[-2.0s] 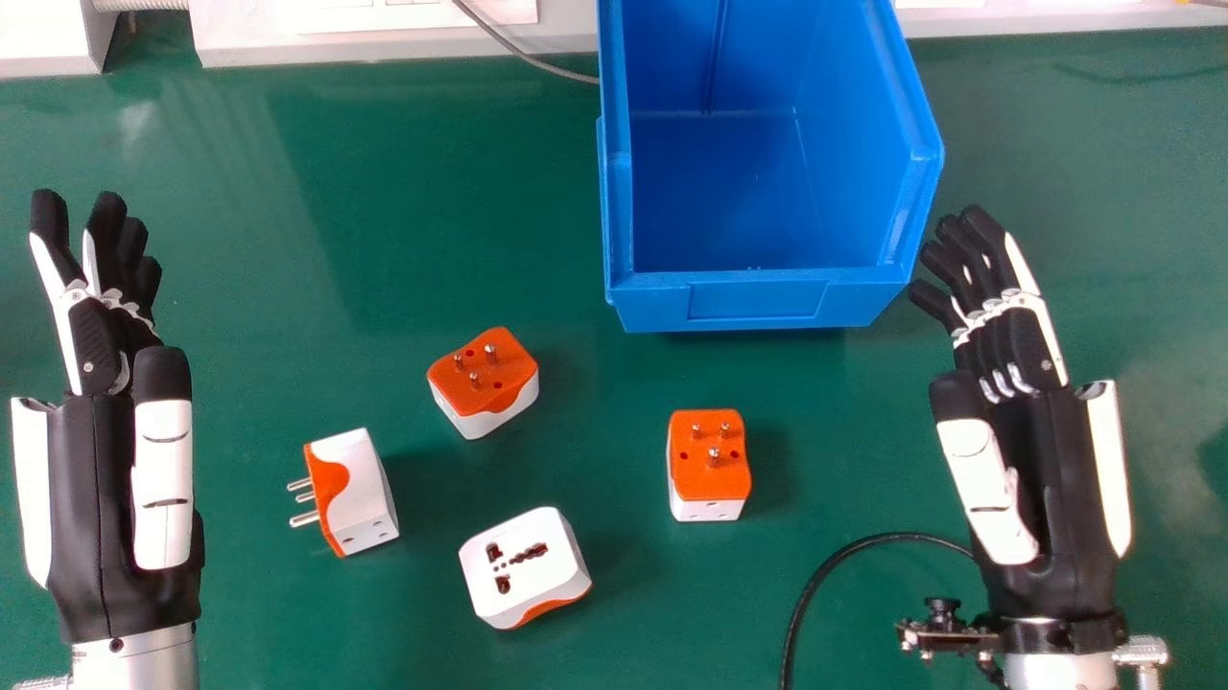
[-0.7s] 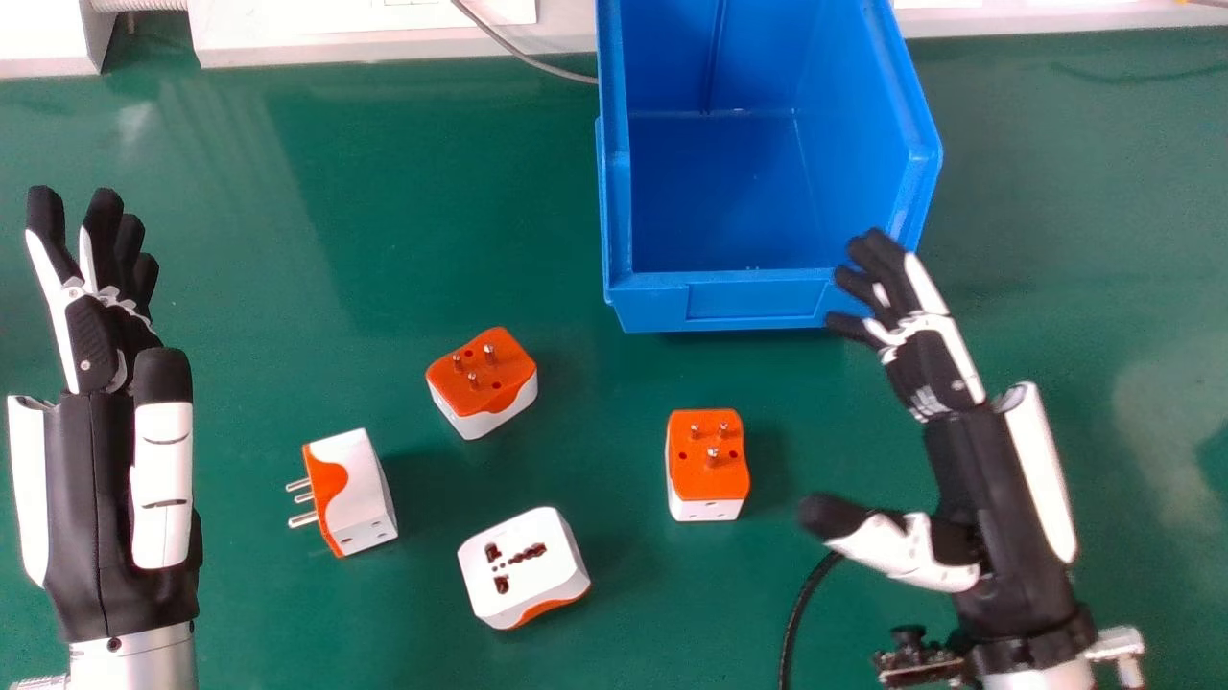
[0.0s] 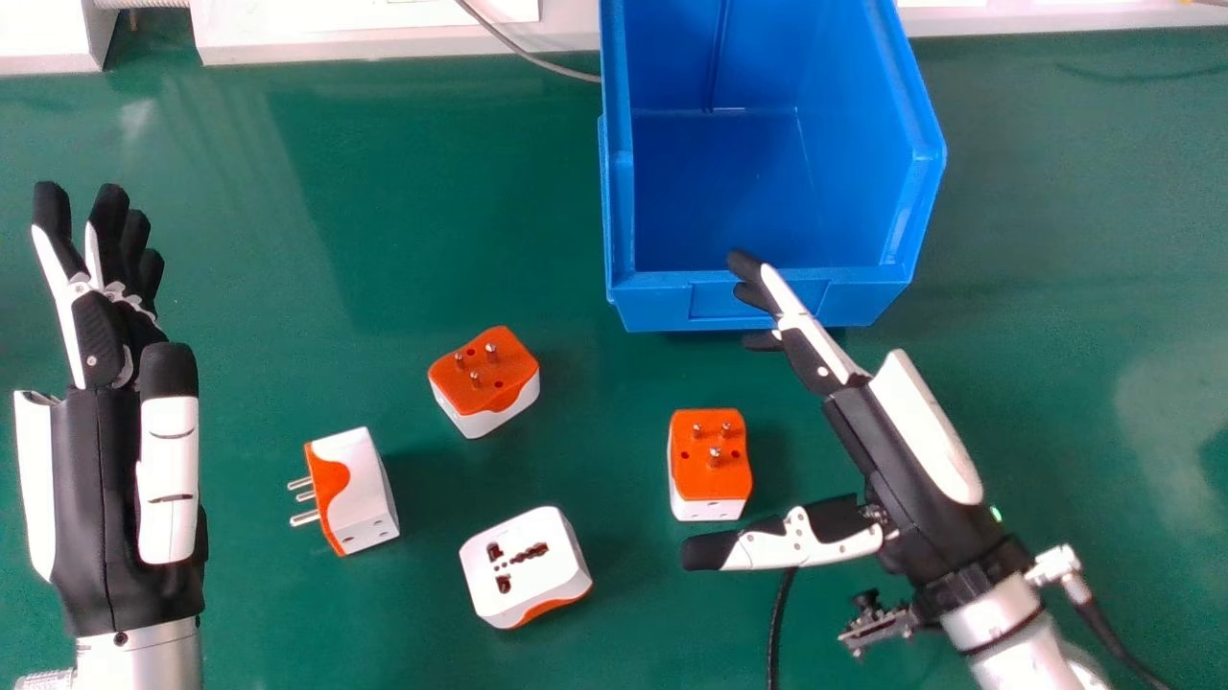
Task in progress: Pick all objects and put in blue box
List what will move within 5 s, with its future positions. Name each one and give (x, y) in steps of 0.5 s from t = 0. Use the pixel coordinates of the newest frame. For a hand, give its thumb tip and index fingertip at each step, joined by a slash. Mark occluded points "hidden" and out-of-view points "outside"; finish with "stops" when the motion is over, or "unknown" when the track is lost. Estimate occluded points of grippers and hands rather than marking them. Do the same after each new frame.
white and orange plug adapter: (708, 464) (708, 464) (702, 462) (696, 460) (672, 455) (644, 449) (616, 443) (615, 482) (614, 521) (619, 543) (637, 528)
left robot hand: (167, 353)/(50, 190) (169, 345)/(54, 184) (167, 341)/(50, 178) (181, 341)/(67, 181) stops
right robot hand: (691, 554)/(735, 259) (731, 540)/(714, 280) (735, 537)/(695, 295) (703, 511)/(655, 278) (688, 520)/(625, 303) (678, 537)/(597, 338) (668, 554)/(570, 374) (648, 587)/(545, 432) (628, 620)/(520, 490) (617, 629)/(522, 527) (626, 611)/(541, 515)

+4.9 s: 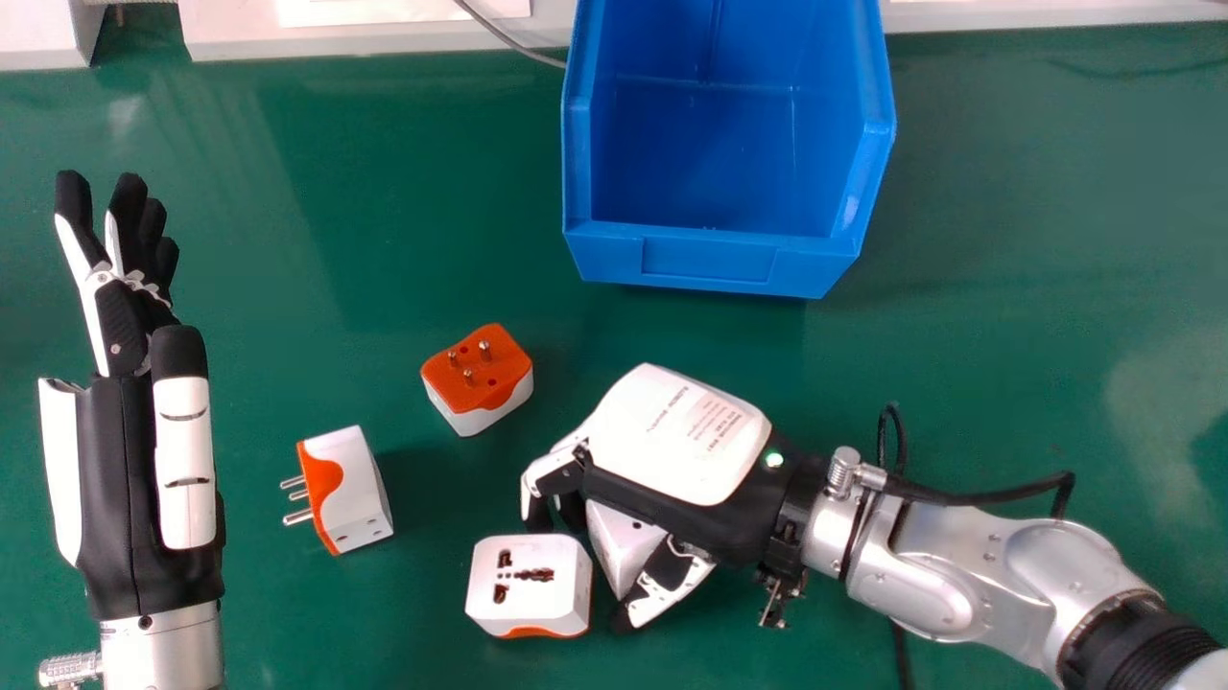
white and orange plug adapter: (631, 539) (662, 487) (685, 293) (707, 98) hidden hidden (766, 2) (774, 24) (755, 81) (697, 93) (668, 85)
left robot hand: (176, 333)/(71, 178) (186, 330)/(83, 171) (189, 327)/(83, 170) (191, 324)/(84, 169) (205, 315)/(95, 158) stops
right robot hand: (624, 621)/(537, 525) (635, 573)/(558, 475) (636, 384)/(577, 261) (637, 195)/(595, 47) (650, 52)/(615, 1) (667, 0)/(641, 0) (703, 12)/(683, 0) (729, 56)/(713, 0) (724, 98)/(691, 0) (688, 86)/(626, 0) (650, 237)/(576, 116)

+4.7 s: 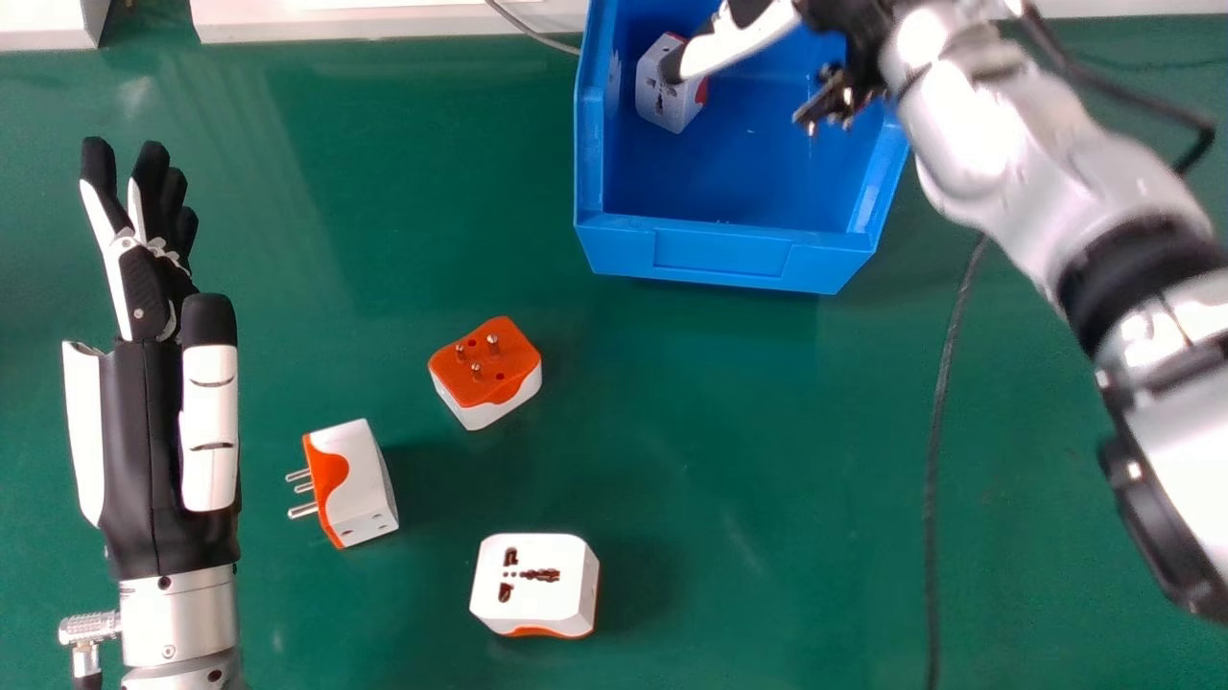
white and orange plug adapter: (530, 586) (530, 586) (530, 586) (511, 608) (434, 674) (422, 678) (422, 678) (422, 678) (424, 680) (452, 685) (470, 688)
left robot hand: (205, 303)/(94, 144) (204, 315)/(88, 154) (203, 328)/(83, 165) (205, 329)/(82, 165) (209, 327)/(91, 165) (207, 325)/(92, 166) (205, 321)/(93, 165) (202, 319)/(91, 165) stops
right robot hand: (668, 71)/(595, 0) (638, 348)/(563, 194) (608, 625)/(531, 387) (599, 688)/(462, 528) (600, 688)/(430, 598) (599, 688)/(411, 614) (566, 688)/(354, 616) (530, 688)/(314, 645) (505, 688)/(322, 679) (498, 688)/(365, 688) (515, 688)/(419, 644)

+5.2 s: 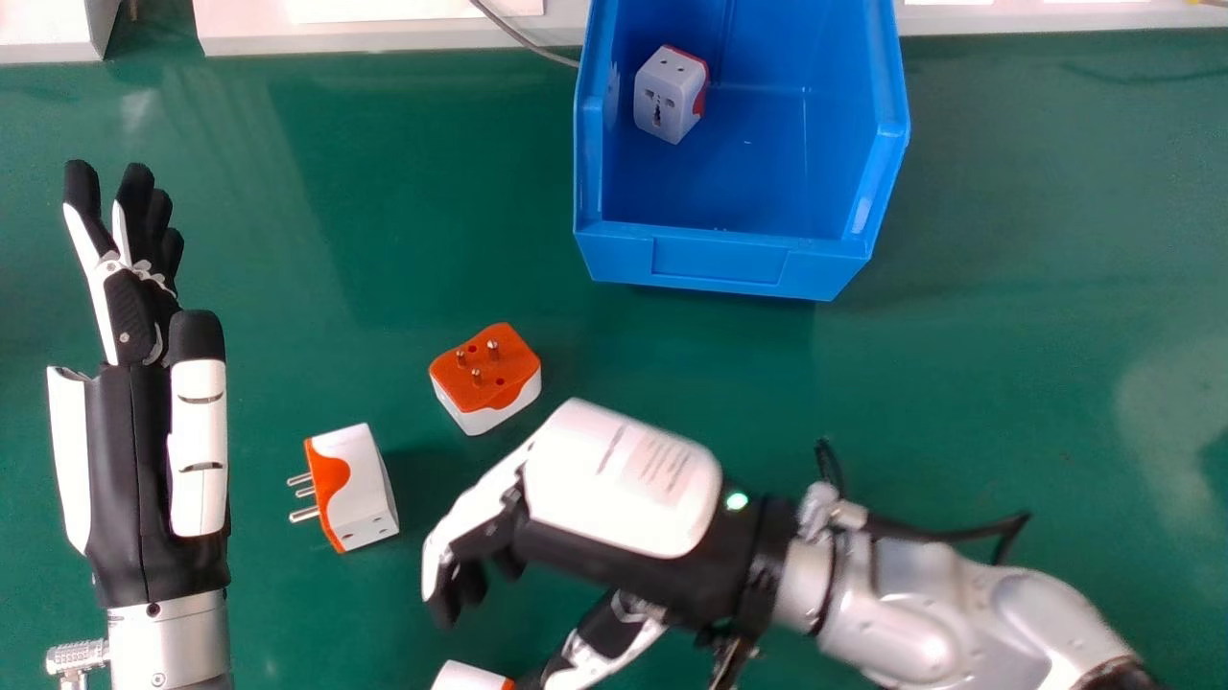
right robot hand: (526, 688)/(443, 613) (555, 604)/(485, 512) (604, 665)/(446, 613) (624, 688)/(398, 648) (601, 688)/(362, 664) (570, 688)/(334, 676) (544, 688)/(301, 675) (518, 688)/(269, 675) (508, 688)/(302, 685) (508, 688)/(346, 688) (519, 688)/(379, 688)

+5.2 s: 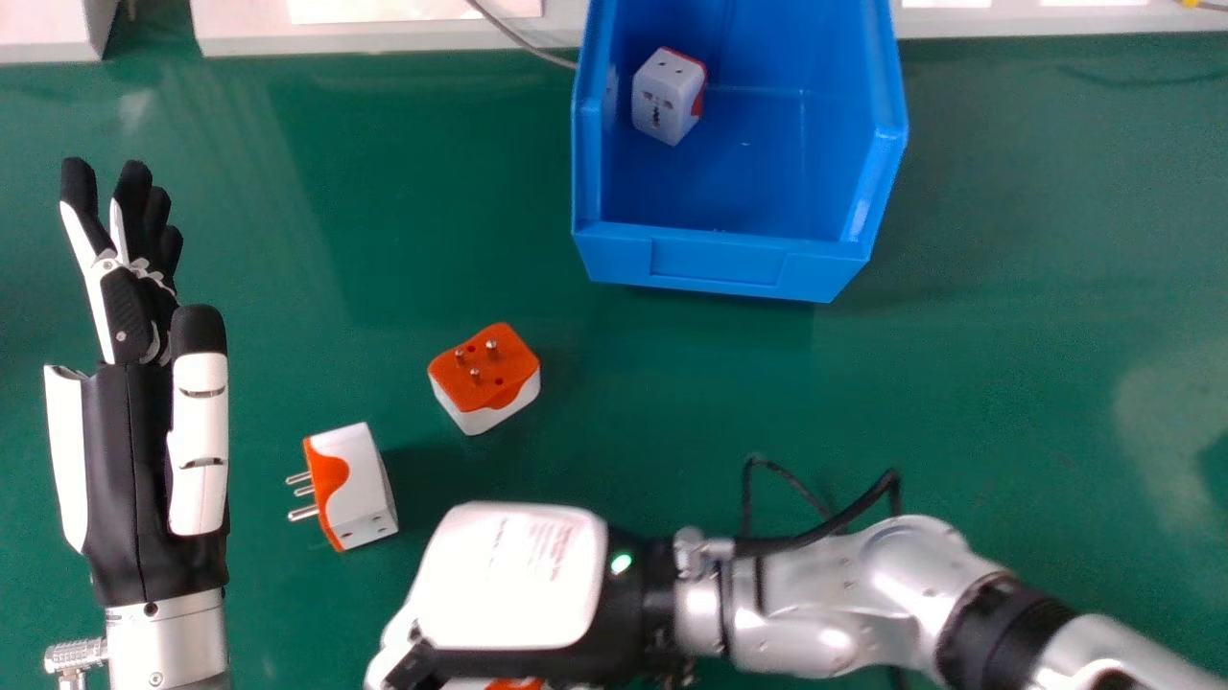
white and orange plug adapter: (487, 688) (567, 542) (590, 397) (616, 186) (672, 6) hidden (731, 2) (752, 19) (748, 42) (681, 176) (683, 155)
left robot hand: (196, 312)/(75, 165) (197, 315)/(76, 167) (202, 315)/(78, 165) (208, 311)/(82, 162) (215, 307)/(86, 153) (224, 301)/(96, 150) (226, 299)/(96, 148) (223, 299)/(91, 148) (223, 297)/(90, 148) (221, 291)/(94, 148) (217, 280)/(88, 140)
right robot hand: (526, 688)/(391, 688) (599, 634)/(492, 540) (606, 498)/(508, 384) (611, 302)/(531, 157) (645, 105)/(595, 0) (681, 46)/(649, 0) (718, 56)/(685, 0) (731, 95)/(709, 0) (721, 119)/(702, 0) (683, 144)/(624, 0) (660, 105)/(576, 0)

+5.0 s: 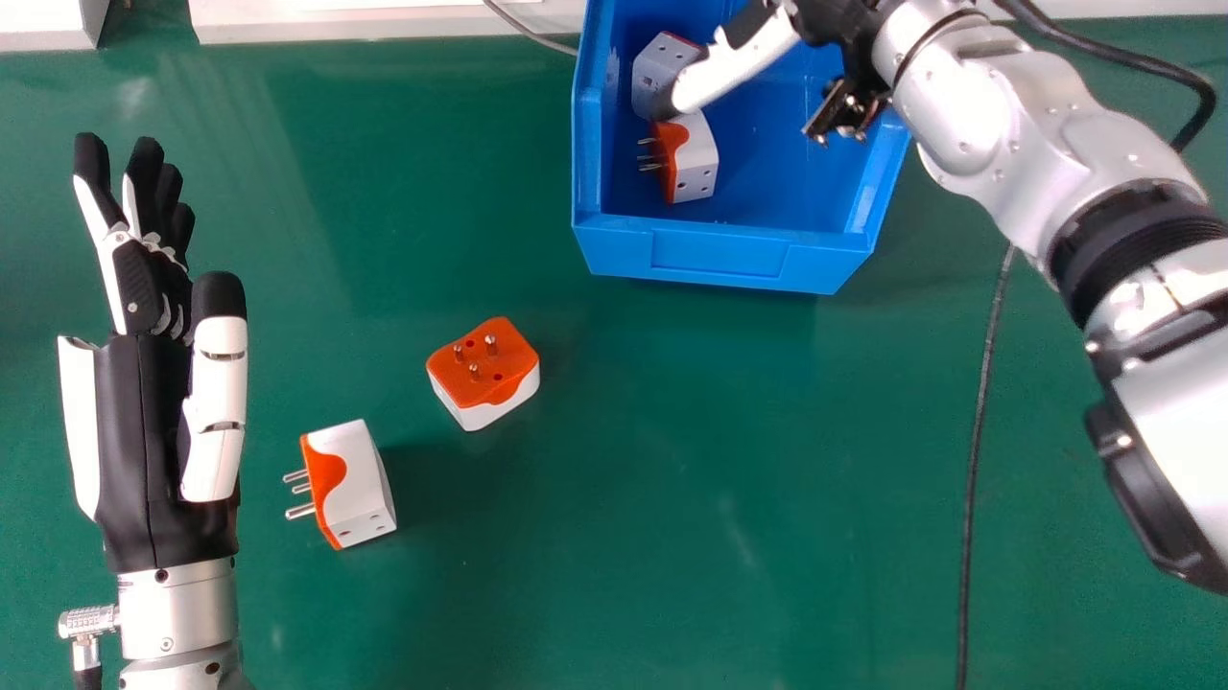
left robot hand: (217, 280)/(88, 140) (210, 283)/(79, 142) (204, 286)/(70, 145) (198, 289)/(61, 148) (202, 291)/(68, 148) (204, 291)/(69, 147) (205, 290)/(69, 146) (204, 289)/(68, 145) stops
right robot hand: (660, 105)/(576, 0) (610, 221)/(480, 89) (559, 337)/(385, 178) (509, 452)/(290, 266) (542, 459)/(315, 282) (556, 467)/(334, 296) (566, 476)/(352, 309) (569, 481)/(362, 318) (563, 481)/(359, 321) (556, 481)/(357, 324) (551, 481)/(353, 326)

